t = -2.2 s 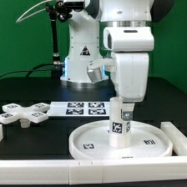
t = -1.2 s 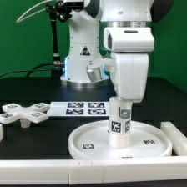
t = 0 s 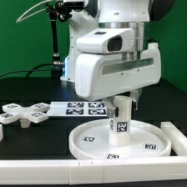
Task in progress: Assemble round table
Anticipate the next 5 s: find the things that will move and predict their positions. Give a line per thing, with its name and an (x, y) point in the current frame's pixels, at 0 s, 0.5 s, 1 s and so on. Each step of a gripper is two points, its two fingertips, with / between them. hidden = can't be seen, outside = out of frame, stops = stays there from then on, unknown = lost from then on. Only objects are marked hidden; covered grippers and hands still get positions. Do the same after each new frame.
gripper: (115, 116)/(129, 111) (110, 115)/(130, 112) (108, 114)/(130, 113) (107, 113)/(132, 114) (109, 108)/(142, 106) (91, 102)/(123, 100) (88, 103)/(120, 100) (38, 96)/(69, 94) (36, 100)/(67, 98) (10, 103)/(39, 100) (10, 106)/(39, 104)

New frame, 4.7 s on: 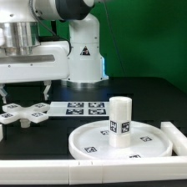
white cross-shaped table base: (25, 113) (25, 113) (25, 113) (23, 113) (25, 113) (26, 113) (27, 113) (50, 104) (83, 90) (96, 85) (111, 80)
gripper: (10, 103)/(40, 101) (10, 108)/(39, 106) (10, 110)/(39, 108) (9, 113)/(38, 111) (11, 114)/(39, 112) (11, 115)/(40, 113) (16, 116)/(36, 114) (35, 107)/(55, 105) (81, 89)/(101, 86) (84, 86)/(105, 83) (104, 80)/(128, 76)

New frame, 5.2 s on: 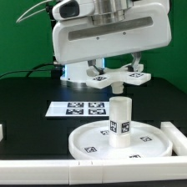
white cross-shaped table base: (117, 78) (124, 81) (124, 84) (122, 87) (121, 90) (119, 93) (119, 93) (119, 93) (120, 92) stops
gripper: (105, 80)/(128, 76) (114, 84)/(137, 80) (112, 87)/(135, 82) (109, 90)/(133, 85) (108, 95)/(131, 90) (107, 96)/(130, 91) (107, 96)/(130, 91) (107, 96)/(130, 92) (109, 95)/(132, 94) (112, 94)/(129, 96) (116, 94)/(125, 97)

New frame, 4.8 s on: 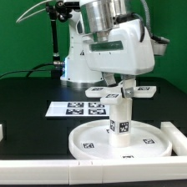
gripper: (115, 94)/(127, 96) (118, 94)/(123, 98) (122, 94)/(119, 98) (123, 94)/(117, 99) (127, 79)/(121, 84) (124, 82)/(128, 84) (120, 83)/(138, 82) (113, 84)/(145, 79) (111, 85)/(147, 77) (115, 90)/(145, 82) (119, 91)/(139, 83)

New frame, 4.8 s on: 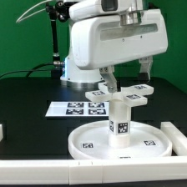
white round tabletop: (120, 143) (120, 143) (120, 143) (120, 143) (120, 143) (118, 143) (115, 143) (115, 143) (114, 143) (115, 142) (118, 142)
white cylindrical table leg: (120, 123) (120, 123) (120, 123) (120, 123) (120, 123) (118, 123) (115, 123) (115, 123) (113, 123) (114, 123) (117, 123)
white cross-shaped table base: (120, 94) (120, 94) (120, 94) (120, 94) (119, 94) (117, 94) (114, 93) (114, 93) (113, 93) (114, 93) (116, 93)
gripper: (118, 91)/(142, 83) (122, 92)/(133, 84) (123, 92)/(123, 85) (120, 95)/(127, 87) (113, 96)/(122, 89) (113, 100)/(122, 92) (111, 99)/(117, 93) (108, 99)/(119, 94) (103, 99)/(121, 94) (102, 98)/(123, 94) (101, 97)/(125, 95)

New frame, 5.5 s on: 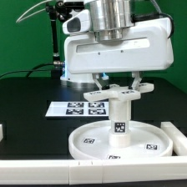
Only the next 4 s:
gripper: (108, 96)/(130, 95) (110, 95)/(129, 96) (114, 93)/(123, 96) (120, 93)/(119, 96) (122, 92)/(117, 97) (127, 80)/(125, 84) (120, 84)/(135, 85) (116, 86)/(146, 83) (111, 88)/(147, 82)

